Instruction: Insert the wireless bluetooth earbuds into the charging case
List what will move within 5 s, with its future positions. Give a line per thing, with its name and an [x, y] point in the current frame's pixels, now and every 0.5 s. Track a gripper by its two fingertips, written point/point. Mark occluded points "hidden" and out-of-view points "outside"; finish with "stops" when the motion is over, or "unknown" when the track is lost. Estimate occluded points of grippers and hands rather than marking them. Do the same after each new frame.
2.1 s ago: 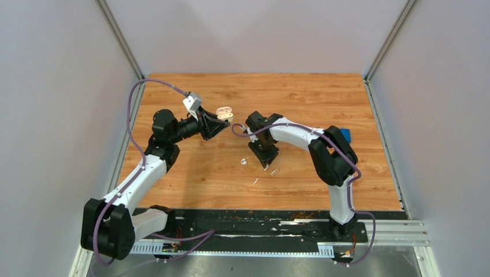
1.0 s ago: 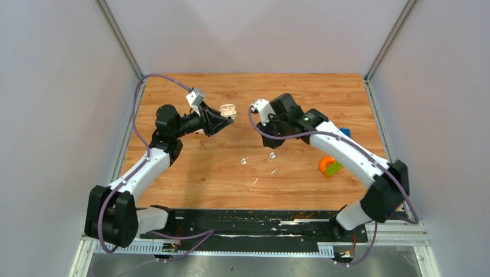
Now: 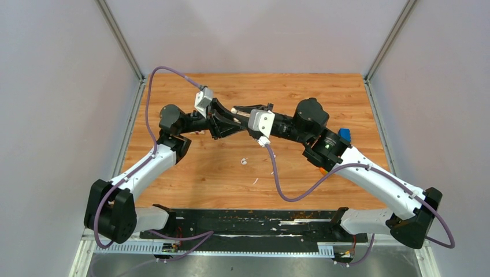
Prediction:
robot's left gripper: [247, 122]/[247, 126] [247, 121]/[247, 126] [247, 121]/[247, 125] [246, 120]/[247, 124] [246, 119]/[246, 123] [246, 120]/[246, 125] [245, 118]/[245, 122] [237, 115]/[239, 119] [235, 117]/[237, 121] stops
robot's right gripper: [232, 113]/[233, 107] [233, 112]/[234, 107] [234, 115]/[235, 110] [234, 113]/[235, 108] [234, 114]/[236, 107] [233, 120]/[236, 104] [258, 119]/[263, 103] [282, 167]/[285, 160] [283, 177]/[283, 170] [277, 175]/[276, 169] [277, 177]/[276, 172]

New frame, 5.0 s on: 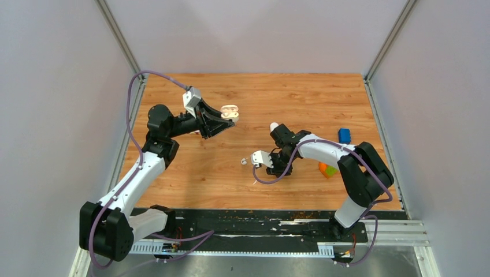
cream earbud charging case: [230, 113] [230, 113] [232, 121] [235, 133] [240, 143] [244, 143] [246, 139] [246, 135] [246, 131] stops
white stemmed earbud: [227, 116] [227, 116] [229, 123] [232, 135] [237, 146] [240, 145] [243, 141] [243, 137] [243, 134] stops
robot's left gripper: [232, 118]/[234, 122] [232, 118]/[234, 122] [232, 120]/[234, 124] [232, 135]/[233, 139] [240, 149]/[241, 153] [245, 151]/[246, 155] [247, 146]/[249, 150] [247, 142]/[248, 145] [248, 138]/[250, 141] stops
robot's right gripper: [277, 177]/[276, 172] [276, 177]/[275, 172] [276, 176]/[275, 173] [277, 158]/[276, 155] [270, 147]/[269, 144] [269, 141]/[267, 139] [264, 137]/[261, 135] [259, 130]/[256, 128] stops

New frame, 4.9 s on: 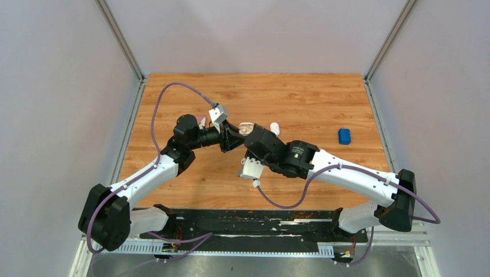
cream earbud charging case: [246, 129] [246, 129] [246, 129] [245, 129] [243, 131] [226, 128] [211, 120] [213, 114] [214, 110] stops
white stemmed earbud: [243, 131] [243, 131] [243, 131] [242, 131] [240, 133] [225, 130] [209, 123] [211, 117] [213, 113] stops
robot's left gripper: [248, 135]/[250, 139] [248, 136]/[250, 139] [248, 135]/[250, 139] [248, 135]/[250, 138] [245, 138]/[247, 141] [219, 131]/[222, 134] [211, 125]/[214, 128] [214, 119]/[218, 122] [214, 116]/[218, 119] stops
robot's right gripper: [258, 127]/[255, 126] [259, 126]/[256, 125] [259, 127]/[256, 126] [256, 128]/[254, 127] [263, 124]/[260, 124] [295, 159]/[293, 158] [280, 165]/[275, 163] [273, 152]/[273, 146] [270, 157]/[274, 155] [270, 158]/[275, 157] [270, 162]/[275, 161]

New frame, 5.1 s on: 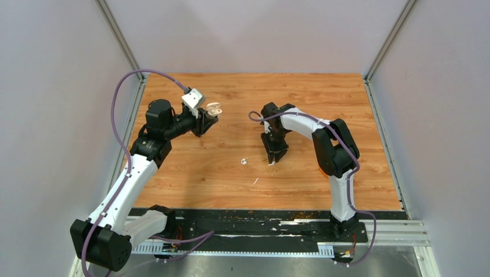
cream earbud charging case: [214, 109] [213, 110] [213, 112] [214, 110] [227, 117] [240, 127] [241, 126] [241, 123] stops
white stemmed earbud: [212, 112] [212, 113] [211, 115] [213, 113] [224, 120] [237, 129] [238, 128] [238, 126] stops
white stemmed earbud: [271, 163] [273, 165] [275, 168] [275, 159] [271, 136] [260, 120] [247, 120] stops
robot's left gripper: [214, 115]/[217, 118] [213, 114]/[217, 118] [213, 117]/[216, 120] [213, 116]/[216, 119] [224, 120]/[227, 124] [244, 135]/[245, 139] [244, 132]/[245, 136] [245, 129]/[246, 134] stops
robot's right gripper: [270, 163]/[276, 161] [272, 165]/[276, 164] [274, 167]/[277, 165] [274, 163]/[277, 162] [274, 139]/[277, 137] [250, 120]/[252, 115] [244, 122]/[246, 117] [246, 125]/[247, 120] [247, 123]/[248, 118] [246, 124]/[247, 120] [245, 129]/[246, 117]

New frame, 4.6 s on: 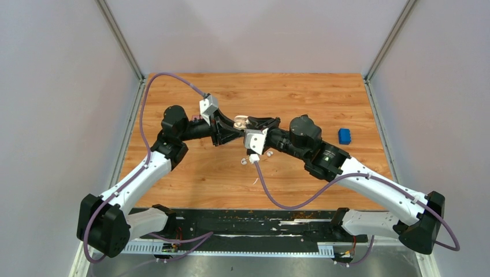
cream earbud charging case: [241, 122] [241, 120] [240, 123] [238, 132] [238, 134] [240, 132] [234, 141] [229, 149] [226, 153] stops
white stemmed earbud: [247, 122] [245, 122] [243, 127] [242, 133] hidden hidden hidden hidden hidden hidden hidden
robot's left gripper: [245, 129]/[246, 133] [244, 126]/[245, 131] [242, 127]/[244, 131] [239, 138]/[240, 143] [240, 135]/[241, 140] [239, 138]/[240, 142] [228, 155]/[231, 156] [224, 157]/[229, 157] [209, 157]/[223, 160] [199, 136]/[215, 145] [206, 138]/[220, 146]
robot's right gripper: [246, 125]/[246, 120] [245, 131]/[246, 119] [250, 145]/[252, 120] [247, 146]/[248, 119] [246, 153]/[245, 127] [275, 137]/[283, 112] [299, 138]/[314, 125] [286, 132]/[299, 124] [283, 123]/[287, 111] [275, 133]/[274, 120] [272, 133]/[271, 124]

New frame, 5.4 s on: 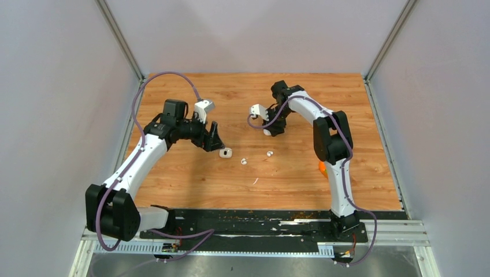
white oval charging case: [268, 130] [266, 120] hidden hidden hidden hidden [247, 125] [249, 132] stops
robot's left gripper: [212, 138]/[224, 146] [232, 117]/[242, 125] [245, 108]/[249, 115] [247, 108]/[250, 113] [248, 107]/[251, 111] [249, 108]/[251, 111] [245, 127]/[246, 131] [250, 130]/[250, 135] [251, 127]/[251, 132] [251, 130]/[252, 137] [251, 131]/[252, 136]
robot's right gripper: [273, 135]/[272, 128] [261, 120]/[262, 109] [251, 115]/[252, 104] [248, 115]/[250, 104] [247, 114]/[249, 103] [248, 116]/[250, 103] [257, 120]/[257, 105] [257, 137]/[256, 129] stops

